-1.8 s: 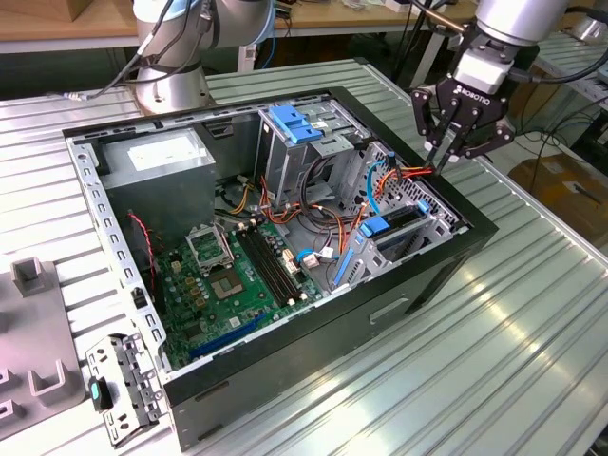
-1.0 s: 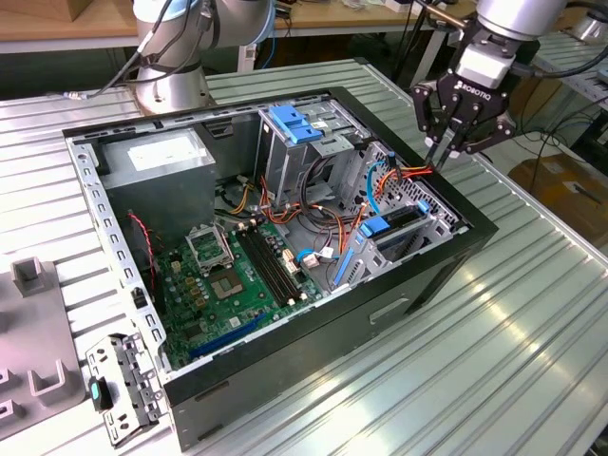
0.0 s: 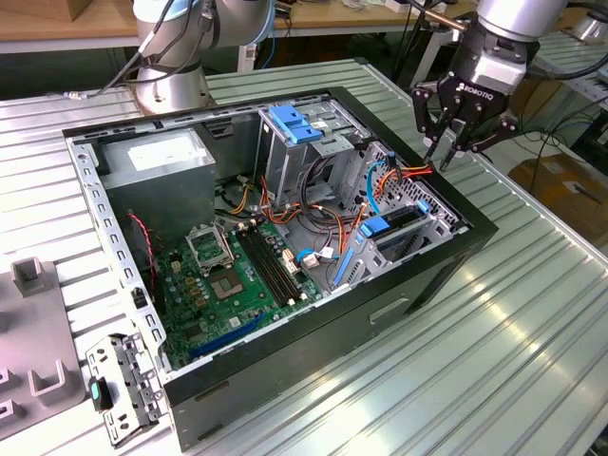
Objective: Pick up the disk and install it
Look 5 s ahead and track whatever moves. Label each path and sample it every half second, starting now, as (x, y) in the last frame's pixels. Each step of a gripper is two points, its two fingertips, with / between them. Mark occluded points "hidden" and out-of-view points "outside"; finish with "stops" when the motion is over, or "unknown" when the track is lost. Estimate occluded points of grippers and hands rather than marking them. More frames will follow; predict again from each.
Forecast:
gripper: (429, 158)/(444, 163) (428, 160)/(443, 164) (426, 163)/(441, 166) (427, 163)/(441, 166) (427, 164)/(441, 166) (433, 163)/(437, 163) (434, 162)/(438, 162) (432, 162)/(436, 163) (426, 165)/(431, 166) stops

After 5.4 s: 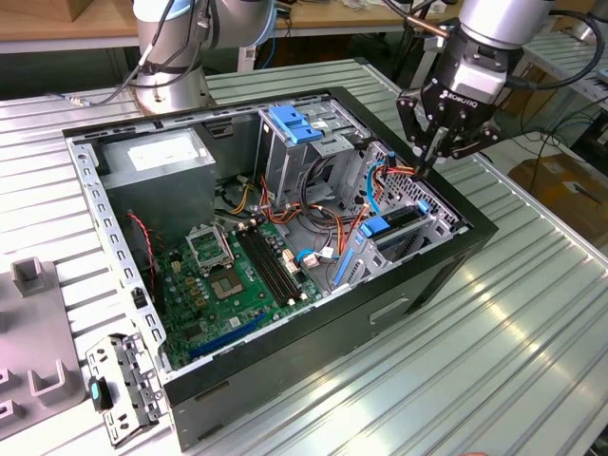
black SATA power connector: (420, 173) (418, 174) (416, 174) (416, 174) (415, 174) (413, 175) (412, 177) (410, 179) (408, 181) (406, 184) (404, 187)
gripper: (420, 168)/(425, 169) (419, 168)/(423, 170) (419, 168)/(423, 170) (418, 168)/(423, 171) (418, 169)/(422, 171) (417, 169)/(421, 172) (412, 171)/(416, 174) (411, 172)/(415, 175) (411, 174)/(415, 177) (408, 177)/(411, 180) (410, 182)/(414, 185)

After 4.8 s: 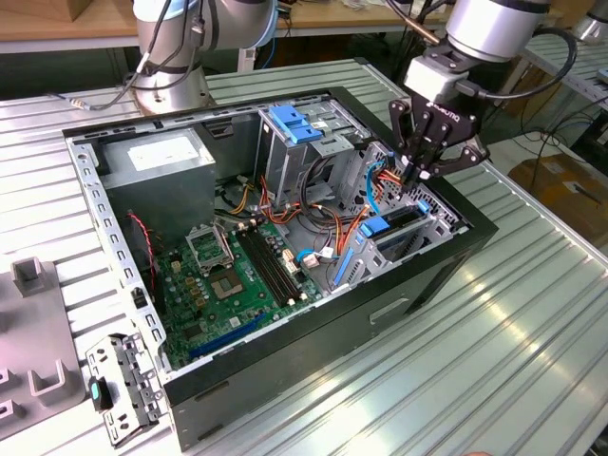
black SATA power connector: (405, 185) (404, 190) (405, 195) (406, 199) stops
gripper: (409, 180)/(413, 183) (410, 185)/(414, 188) (408, 190)/(412, 193) (410, 194)/(414, 197) stops

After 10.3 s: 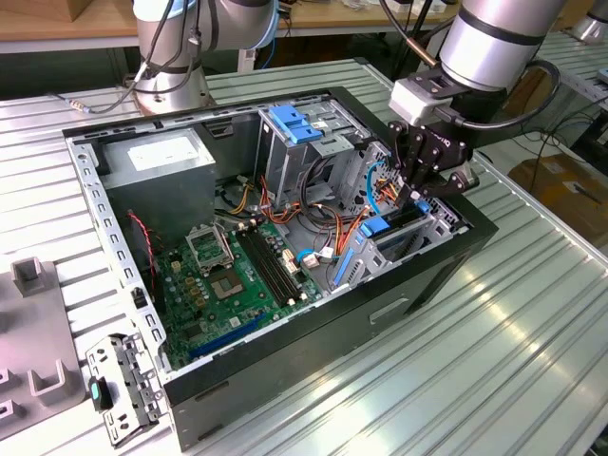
gripper: (406, 201)/(406, 202) (405, 201)/(406, 201) (411, 191)/(412, 191) (417, 181)/(417, 181) (410, 174)/(410, 174) (406, 164)/(407, 165) (399, 156)/(399, 156) (394, 150)/(395, 150) (393, 148)/(393, 148) (386, 148)/(393, 153) (383, 150)/(396, 158)

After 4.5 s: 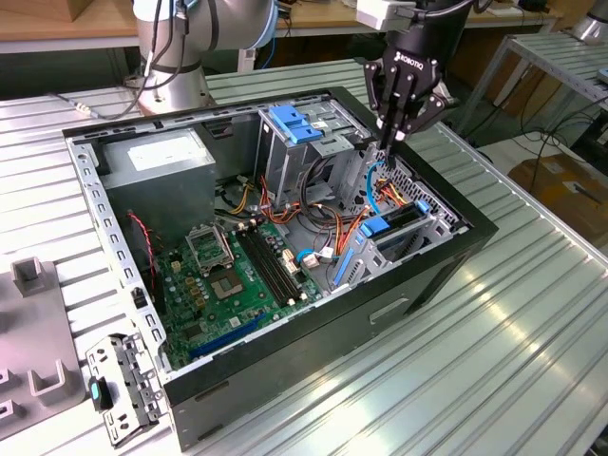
blue SATA cable connector: (391, 161) (391, 161) (390, 162) (389, 164) (388, 166) (388, 169) (388, 172) (389, 175) stops
gripper: (386, 148)/(393, 153) (383, 150)/(396, 158) (383, 155)/(398, 165) (392, 163)/(396, 166) (392, 165)/(396, 167) (389, 164)/(399, 170) (393, 168)/(396, 170) (393, 172)/(396, 174) stops

